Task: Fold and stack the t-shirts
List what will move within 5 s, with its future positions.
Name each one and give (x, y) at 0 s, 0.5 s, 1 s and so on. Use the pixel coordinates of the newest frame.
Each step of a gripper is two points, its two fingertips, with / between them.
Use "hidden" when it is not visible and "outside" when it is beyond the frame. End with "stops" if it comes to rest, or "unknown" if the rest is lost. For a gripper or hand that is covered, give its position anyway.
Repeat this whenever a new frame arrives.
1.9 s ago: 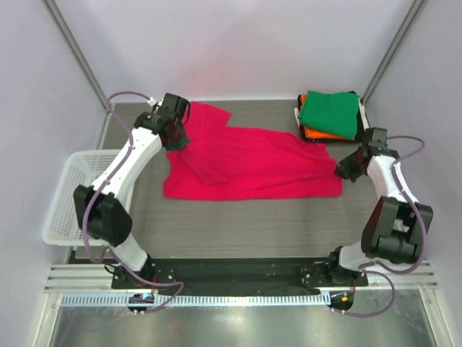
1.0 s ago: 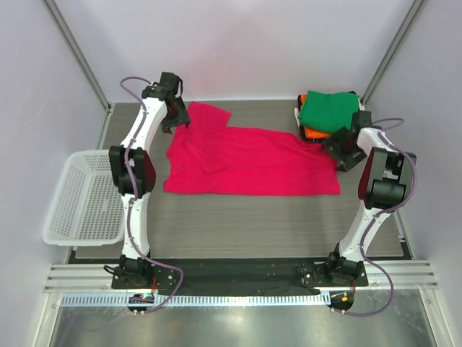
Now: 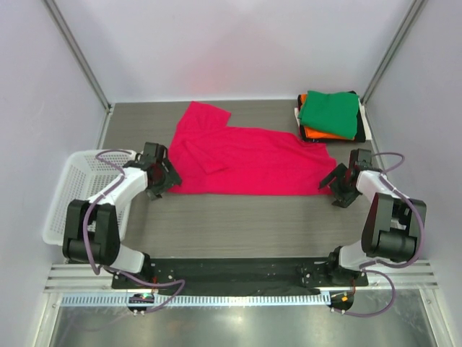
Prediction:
red t-shirt: (242, 158) (242, 158) (242, 155) (238, 183) (238, 193) stops
robot's left gripper: (162, 195)/(178, 184) (172, 184)/(172, 184) (161, 177)/(162, 177) (153, 216)/(154, 215) (139, 227)/(156, 209) (157, 155)/(174, 145) (171, 133)/(181, 127) (174, 132)/(181, 128) (178, 133)/(178, 133) stops
robot's right gripper: (320, 189)/(333, 203) (327, 190)/(328, 191) (337, 181)/(337, 181) (333, 208)/(333, 209) (329, 196)/(342, 219) (322, 183)/(337, 203) (314, 185)/(332, 201) (316, 184)/(334, 200) (317, 163)/(334, 175) (315, 151)/(324, 156) (311, 147)/(320, 150)

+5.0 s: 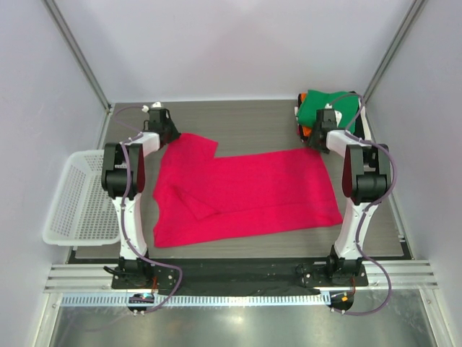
red t-shirt: (238, 194) (238, 194) (238, 192) (238, 195) (238, 197) (238, 198) (238, 198) (238, 198) (239, 200) (242, 205) (244, 208)
robot's left gripper: (179, 135)/(179, 135) (179, 135)/(179, 135) (173, 129)/(173, 129) (169, 148)/(169, 148) (167, 161)/(174, 158) (176, 158)/(183, 154) (179, 155)/(180, 155) (177, 147)/(177, 147) (162, 160)/(162, 160) (150, 188)/(150, 187) (150, 212)/(150, 211)
robot's right gripper: (311, 147)/(320, 150) (311, 149)/(313, 149) (314, 142)/(315, 143) (320, 160)/(320, 160) (318, 172)/(319, 173) (314, 173)/(315, 173) (314, 171)/(315, 171) (314, 168)/(315, 169) (318, 166)/(319, 166) (323, 165)/(323, 165) (330, 169)/(331, 170)

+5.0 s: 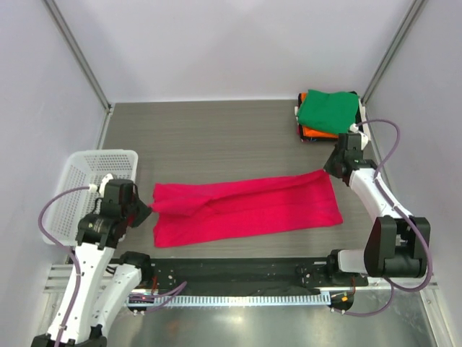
red t-shirt: (244, 208) (244, 209) (244, 209) (240, 200) (224, 192) (222, 192) (222, 192) (222, 192) (222, 191) (221, 185) (216, 168)
robot's left gripper: (149, 209)/(150, 209) (148, 238)/(159, 223) (163, 219)/(174, 207) (181, 181)/(191, 171) (213, 130)/(228, 117) (176, 113)/(199, 102) (184, 236)/(204, 228) (188, 264)/(204, 256) (204, 263)/(210, 260) (213, 244)/(214, 244) (190, 212)/(191, 212)
robot's right gripper: (329, 168)/(329, 169) (325, 172)/(345, 186) (295, 176)/(315, 186) (281, 186)/(298, 199) (213, 221)/(235, 228) (228, 184)/(251, 189) (261, 242)/(277, 245) (261, 254)/(269, 256) (263, 255)/(266, 256) (261, 244)/(261, 244) (249, 190)/(249, 190)

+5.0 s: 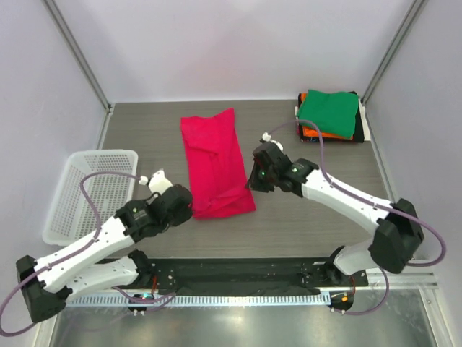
robot's left gripper: (190, 210)/(190, 209) (188, 178)/(188, 177) (190, 175)/(190, 175) (180, 162)/(194, 154) (170, 175)/(187, 165) (180, 213)/(196, 204) (183, 220)/(196, 211) (183, 216)/(195, 208) (186, 216)/(195, 209) (193, 209)/(195, 207) (199, 212)/(199, 212)
robot's right gripper: (248, 186)/(248, 186) (245, 161)/(245, 161) (241, 160)/(241, 160) (231, 149)/(248, 152) (227, 174)/(245, 175) (244, 197)/(256, 198) (242, 199)/(254, 201) (246, 200)/(255, 201) (248, 200)/(250, 201) (248, 201)/(249, 201) (255, 209)/(256, 209)

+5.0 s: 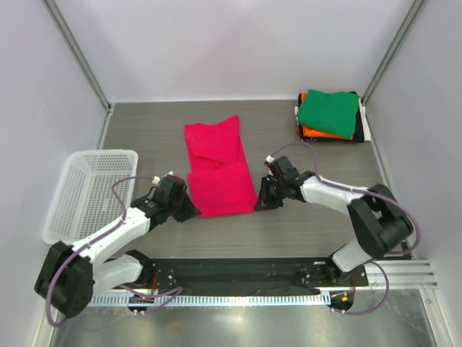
red t-shirt: (219, 170) (232, 193) (233, 187) (234, 182) (234, 178) (234, 176) (233, 176) (227, 179) (227, 179) (226, 179) (222, 180)
robot's left gripper: (199, 212)/(199, 212) (200, 223)/(200, 223) (201, 200)/(201, 199) (201, 171)/(201, 171) (201, 156)/(201, 156) (183, 150)/(198, 140) (180, 179)/(197, 170) (169, 189)/(186, 180) (153, 208)/(171, 201) (150, 206)/(169, 198) (150, 206)/(168, 198)
robot's right gripper: (255, 209)/(256, 209) (265, 231)/(266, 232) (273, 204)/(274, 204) (272, 171)/(273, 171) (265, 152)/(266, 152) (257, 143)/(278, 145) (258, 194)/(266, 196) (234, 204)/(255, 205) (256, 175)/(275, 181) (253, 164)/(266, 172) (250, 169)/(252, 171)

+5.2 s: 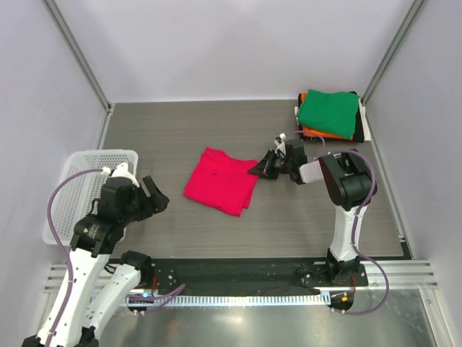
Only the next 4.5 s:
red t-shirt: (221, 181) (257, 159) (291, 133) (303, 104) (315, 100) (324, 104) (328, 105) stops
robot's right gripper: (249, 173)/(250, 173) (270, 144)/(271, 144) (297, 109)/(298, 108) (313, 72)/(314, 71) (331, 71)/(331, 70) (347, 77)/(348, 77) (351, 87)/(352, 87) (358, 89)/(380, 94) (366, 66)/(388, 79) (339, 129)/(356, 145)

